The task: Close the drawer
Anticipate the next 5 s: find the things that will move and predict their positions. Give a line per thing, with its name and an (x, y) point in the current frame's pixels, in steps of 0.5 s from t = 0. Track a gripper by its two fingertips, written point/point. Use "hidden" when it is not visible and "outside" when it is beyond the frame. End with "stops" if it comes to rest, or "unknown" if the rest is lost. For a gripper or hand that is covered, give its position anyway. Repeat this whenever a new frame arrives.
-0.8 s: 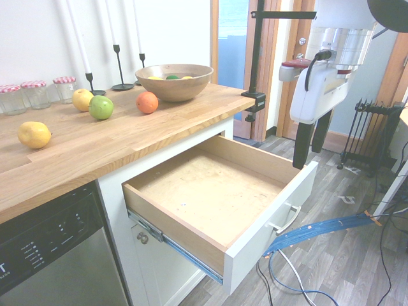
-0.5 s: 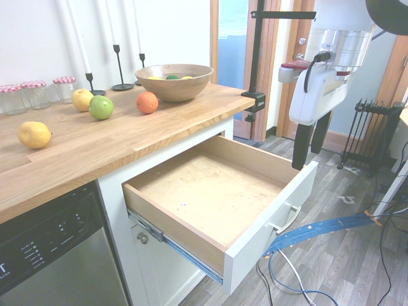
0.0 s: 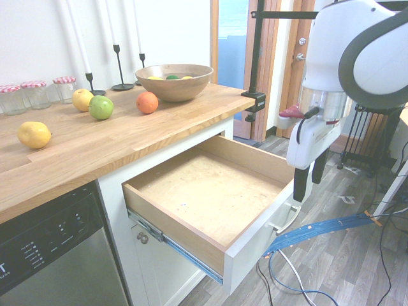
white wooden drawer: (218, 203) (218, 203) (218, 203) (217, 202) (215, 201) (215, 201) (214, 200) (208, 197) (196, 190) (189, 185) (182, 181)
gripper: (314, 177)/(299, 193) (318, 202)/(304, 218) (313, 221)/(300, 238) (298, 226)/(287, 243) (294, 226)/(284, 240) (290, 228)/(286, 235) (288, 232)/(288, 233) (276, 225)/(276, 225) (256, 210)/(256, 210) (237, 200)/(237, 200) (223, 189)/(223, 189)

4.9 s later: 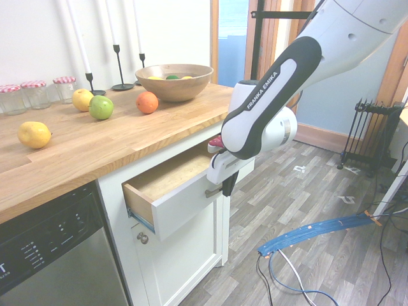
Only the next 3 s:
white wooden drawer: (183, 182) (178, 179) (173, 177) stops
gripper: (226, 191)/(226, 191) (212, 188)/(212, 188) (200, 181)/(200, 181) (197, 180)/(197, 180) (199, 181)/(199, 181) (222, 183)/(222, 183) (259, 181)/(259, 182)

